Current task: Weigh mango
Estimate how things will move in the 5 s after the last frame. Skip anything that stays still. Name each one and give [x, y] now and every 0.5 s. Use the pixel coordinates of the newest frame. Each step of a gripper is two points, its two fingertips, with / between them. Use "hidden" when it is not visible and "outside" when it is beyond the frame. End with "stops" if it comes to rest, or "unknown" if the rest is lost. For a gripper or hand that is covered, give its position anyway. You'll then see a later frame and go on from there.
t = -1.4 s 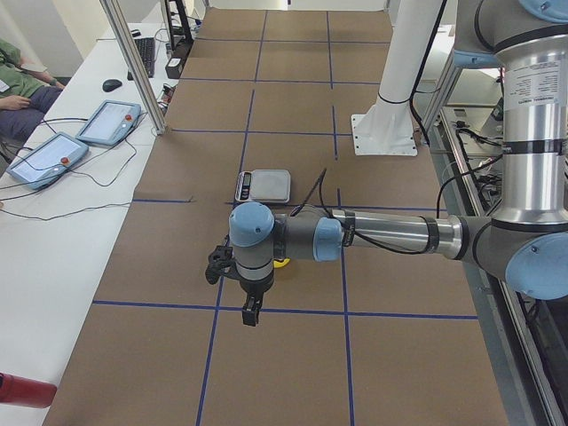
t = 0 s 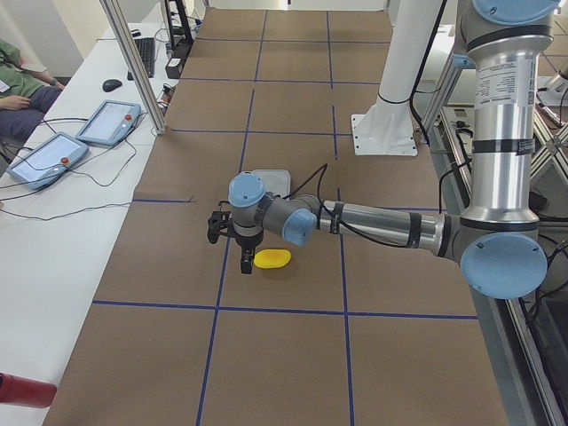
yellow mango: [272, 258] [272, 258] [272, 252] [271, 246] [270, 239] [268, 219] [267, 196] [265, 177] stops
black robot gripper: [246, 273]/[248, 255] [259, 273]/[260, 255] [263, 266]/[263, 249] [266, 258]/[266, 244] [269, 249]/[269, 238] [267, 228]/[267, 217] [266, 205]/[266, 195] [263, 184]/[264, 175] [256, 182]/[257, 172] [249, 180]/[251, 168] [230, 227]/[235, 211]

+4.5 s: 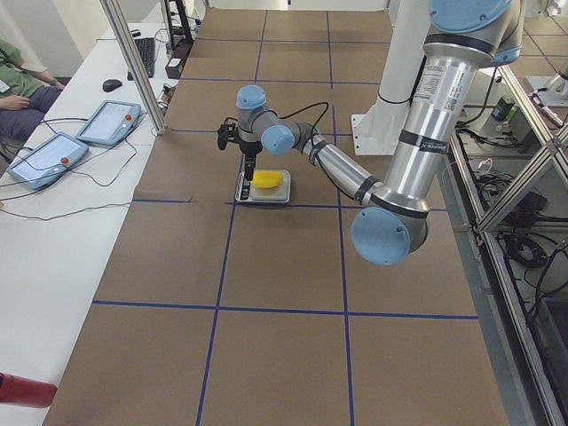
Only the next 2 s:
black robot gripper: [248, 180]/[250, 168] [229, 229]/[234, 214] [232, 281]/[236, 262] [237, 332]/[240, 311] [247, 328]/[249, 307]

